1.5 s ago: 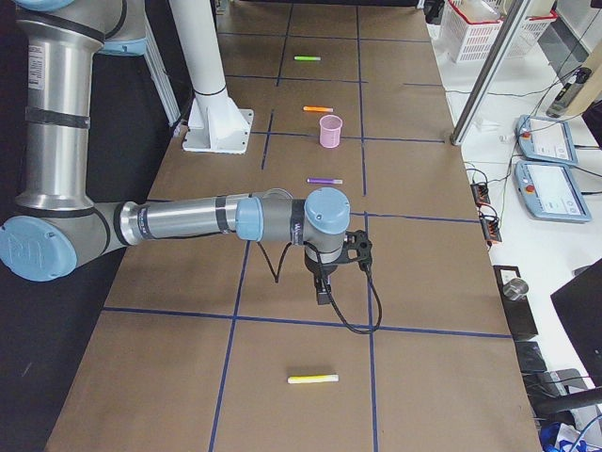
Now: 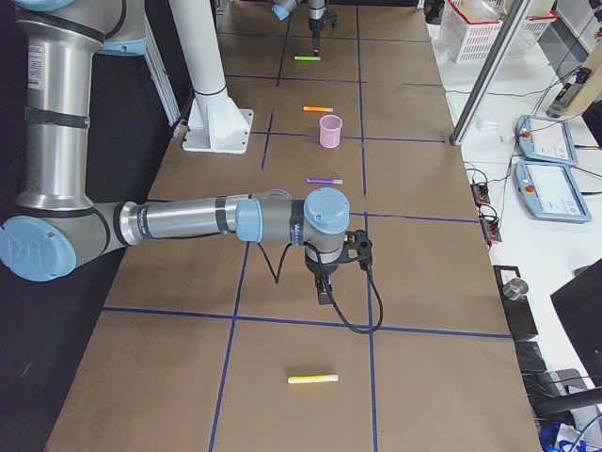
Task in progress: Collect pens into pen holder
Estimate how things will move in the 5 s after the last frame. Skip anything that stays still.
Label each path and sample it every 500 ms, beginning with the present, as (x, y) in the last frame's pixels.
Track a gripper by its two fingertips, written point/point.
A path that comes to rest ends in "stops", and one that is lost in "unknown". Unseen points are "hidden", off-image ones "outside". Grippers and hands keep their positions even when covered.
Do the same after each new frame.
green pen: (308, 58) (308, 58) (308, 58) (308, 58) (319, 59) (331, 59) (343, 59) (346, 84) (345, 106) (336, 116) (334, 123)
robot's left gripper: (316, 45)/(316, 54) (312, 52)/(312, 61) (312, 55)/(311, 62) (313, 58)/(313, 59) (317, 56)/(316, 58) (334, 57)/(333, 58) (351, 58)/(350, 59) (354, 77)/(353, 78) (352, 102)/(351, 104) (342, 112)/(341, 115) (341, 108)/(338, 116)

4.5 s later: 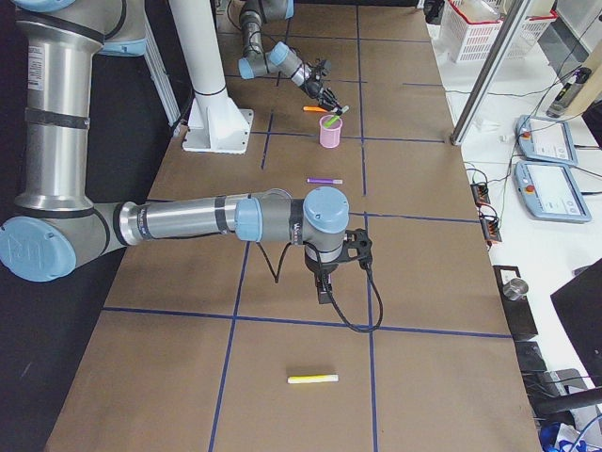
green pen: (336, 117) (334, 123) (332, 129) stops
robot's left gripper: (342, 112)/(341, 115) (341, 108)/(338, 116) (337, 95)/(332, 106) (328, 73)/(323, 85) (324, 59)/(318, 71) stops
robot's right gripper: (318, 265)/(322, 297) (318, 265)/(322, 297) (318, 264)/(323, 296) (318, 263)/(323, 295) (312, 277)/(316, 310) (310, 317)/(312, 349) (314, 347)/(319, 374) (312, 354)/(317, 379) (310, 360)/(314, 380) (308, 365)/(311, 382) (308, 372)/(310, 378)

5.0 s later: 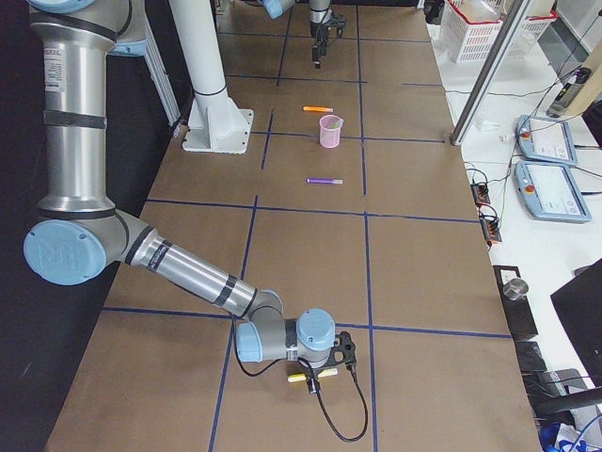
yellow pen: (313, 376) (340, 318) (367, 260) (386, 201) (388, 141) (366, 120) (352, 113) (341, 114) (337, 118) (335, 122) (333, 126)
robot's left gripper: (323, 57)/(317, 68) (323, 57)/(317, 69) (323, 57)/(317, 68) (325, 54)/(320, 66) (328, 47)/(322, 58) (329, 46)/(323, 57) (329, 46)/(324, 57) (329, 46)/(324, 57) (330, 46)/(324, 57) (329, 47)/(324, 59) (327, 65)/(325, 76)
robot's right gripper: (309, 372)/(310, 378) (332, 347)/(333, 353) (371, 269)/(374, 274) (385, 196)/(388, 201) (384, 141)/(386, 145) (366, 119)/(367, 123) (343, 111)/(344, 114) (338, 116)/(339, 119) (336, 111)/(337, 117) (338, 106)/(340, 122) (352, 115)/(354, 133)

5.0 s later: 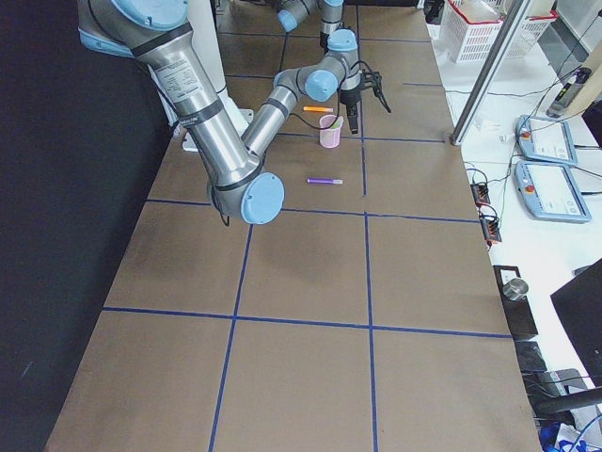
robot's left gripper: (327, 66)/(325, 77) (324, 91)/(324, 102) (324, 101)/(324, 112) (323, 103)/(323, 113) (321, 107)/(321, 113) (321, 109)/(321, 112) (332, 104)/(332, 106) (349, 95)/(351, 96) (352, 94)/(353, 95) (335, 105)/(336, 106) (336, 105)/(336, 107)
robot's right gripper: (353, 115)/(355, 133) (364, 140)/(371, 160) (363, 154)/(372, 175) stops

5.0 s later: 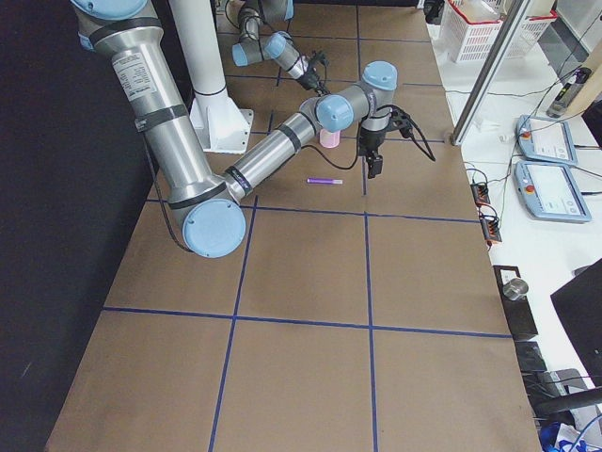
purple pen: (325, 181) (325, 181) (325, 181) (325, 181) (325, 181) (325, 181) (325, 181) (325, 181) (325, 181) (326, 178) (332, 168)
robot's left gripper: (336, 105)/(337, 107) (340, 105)/(341, 107) (341, 110)/(341, 112) (336, 105)/(339, 113) (329, 98)/(329, 108) (329, 85)/(327, 96) (333, 76)/(328, 87) stops
robot's right gripper: (362, 157)/(371, 177) (362, 156)/(371, 177) (362, 156)/(371, 177) (362, 156)/(370, 177) (361, 153)/(368, 174) (356, 151)/(357, 171) (346, 165)/(346, 183) (337, 173)/(337, 187) (334, 176)/(334, 187) (333, 179)/(333, 185) (339, 169)/(339, 173)

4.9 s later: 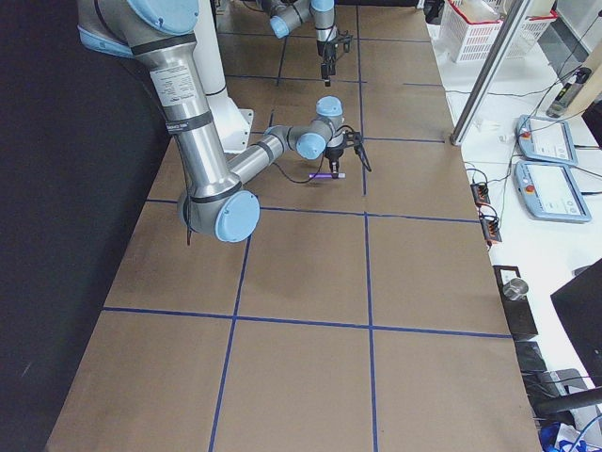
purple pen: (327, 175) (344, 151) (348, 129) (345, 116) (340, 119) (336, 124) (332, 129) stops
robot's left gripper: (332, 76)/(327, 87) (332, 76)/(328, 87) (332, 77)/(327, 88) (332, 78)/(327, 89) (332, 78)/(327, 89) (332, 78)/(327, 89) (332, 78)/(327, 89) (332, 78)/(327, 89) (332, 77)/(327, 88) (339, 62)/(334, 74) (351, 35)/(346, 44)
robot's right gripper: (335, 175)/(335, 178) (353, 152)/(354, 155) (359, 120)/(359, 124) (350, 110)/(350, 113) (345, 116)/(345, 119) (345, 113)/(344, 118) (343, 105)/(341, 121) (350, 113)/(346, 130) (353, 124)/(351, 141) (354, 150)/(359, 168) (350, 193)/(360, 215)

